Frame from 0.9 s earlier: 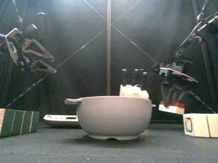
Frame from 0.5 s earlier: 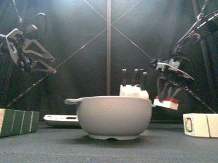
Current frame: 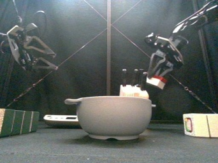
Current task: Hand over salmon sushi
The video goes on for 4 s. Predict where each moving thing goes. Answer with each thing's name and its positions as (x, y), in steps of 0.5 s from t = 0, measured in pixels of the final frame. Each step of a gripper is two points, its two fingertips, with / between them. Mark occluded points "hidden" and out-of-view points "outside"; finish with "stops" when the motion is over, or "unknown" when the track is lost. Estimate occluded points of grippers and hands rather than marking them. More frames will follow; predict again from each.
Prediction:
salmon sushi piece: (157, 82) (144, 53) (131, 48) (119, 55) (113, 56) (113, 55) (113, 56) (113, 57) (113, 58)
left gripper: (56, 55)/(57, 68) (62, 42)/(66, 57) (75, 36)/(80, 52) (90, 41)/(94, 56) (99, 43)/(103, 60) (100, 42)/(103, 59) (103, 45)/(103, 60) (105, 47)/(103, 59) (105, 49)/(102, 59)
right gripper: (150, 78)/(157, 79) (141, 47)/(147, 51) (129, 40)/(135, 47) (117, 47)/(124, 54) (110, 49)/(117, 55) (110, 48)/(118, 54) (110, 48)/(117, 55) (110, 49)/(117, 56) (108, 46)/(118, 58)

